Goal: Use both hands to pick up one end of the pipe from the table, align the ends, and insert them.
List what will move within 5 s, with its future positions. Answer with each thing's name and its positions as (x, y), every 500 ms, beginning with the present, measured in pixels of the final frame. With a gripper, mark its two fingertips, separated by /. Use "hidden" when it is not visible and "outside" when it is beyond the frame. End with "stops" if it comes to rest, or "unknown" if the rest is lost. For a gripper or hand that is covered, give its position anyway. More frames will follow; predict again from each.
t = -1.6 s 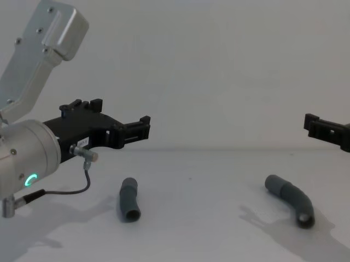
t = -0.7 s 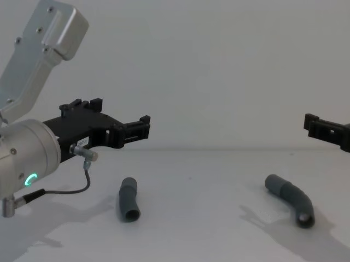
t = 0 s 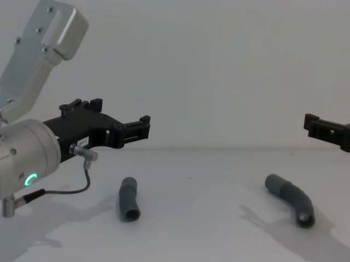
robot's left gripper: (101, 103)/(147, 120) (101, 103)/(147, 120) (101, 103)/(147, 121) (95, 116)/(142, 132) (83, 146)/(131, 157) (89, 168)/(138, 171) (98, 174)/(146, 173) (102, 175)/(149, 177) (102, 179)/(148, 182) (101, 186)/(147, 189) (103, 192)/(149, 195)

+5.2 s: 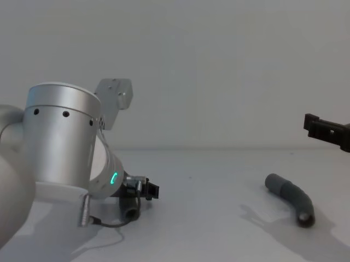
robot's left gripper: (105, 193)/(150, 196) (115, 195)/(143, 197) (121, 196)/(137, 197) stops
robot's right gripper: (314, 125)/outside (314, 125)/outside (314, 125)/outside (312, 137)/outside (311, 164)/outside (298, 179)/(340, 163) (288, 186)/(328, 170) (283, 196)/(322, 183) (279, 202)/(318, 190) (278, 204)/(317, 193) (282, 204)/(314, 195)

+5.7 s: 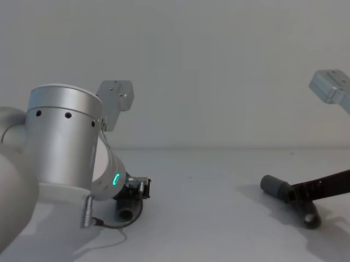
gray hose with white connector: (127, 198) (129, 194) (135, 163) (144, 146) (153, 147) (162, 153) (163, 161) (162, 168) (162, 173) (163, 176) (165, 178)
gray corrugated hose with socket: (294, 199) (294, 194) (296, 168) (296, 145) (292, 146) (288, 153) (288, 166) (288, 172) (287, 176) (285, 178) (283, 175)
robot's left gripper: (121, 196)/(137, 197) (122, 195)/(138, 196) (129, 160)/(144, 162) (141, 139)/(156, 142) (155, 139)/(169, 145) (166, 146)/(178, 154) (169, 155)/(178, 165) (169, 162)/(176, 174) (170, 167)/(176, 179) (171, 169)/(176, 182) (173, 172)/(178, 184)
robot's right gripper: (294, 201)/(305, 198) (294, 199)/(304, 196) (296, 172)/(307, 168) (295, 146)/(304, 140) (288, 141)/(295, 133) (284, 156)/(288, 145) (286, 172)/(287, 159) (287, 176)/(287, 162) (286, 181)/(285, 167) (283, 183)/(283, 170) (281, 181)/(281, 168)

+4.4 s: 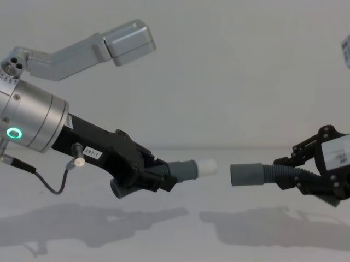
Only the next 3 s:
gray hose with white connector: (162, 175) (164, 177) (169, 179) (172, 179) (174, 177) (177, 176) (179, 176)
gray corrugated hose with socket: (285, 178) (283, 176) (282, 175) (281, 176) (279, 174) (278, 173) (277, 172)
robot's left gripper: (170, 169)/(176, 181) (172, 172)/(178, 184) (176, 173)/(182, 185) (180, 174)/(185, 186) (182, 172)/(187, 184) (185, 171)/(191, 182) (187, 171)/(193, 183)
robot's right gripper: (284, 183)/(283, 169) (282, 182)/(281, 168) (280, 180)/(280, 167) (280, 181)/(279, 168) (278, 180)/(277, 167) (276, 179)/(275, 166) (273, 177)/(272, 164)

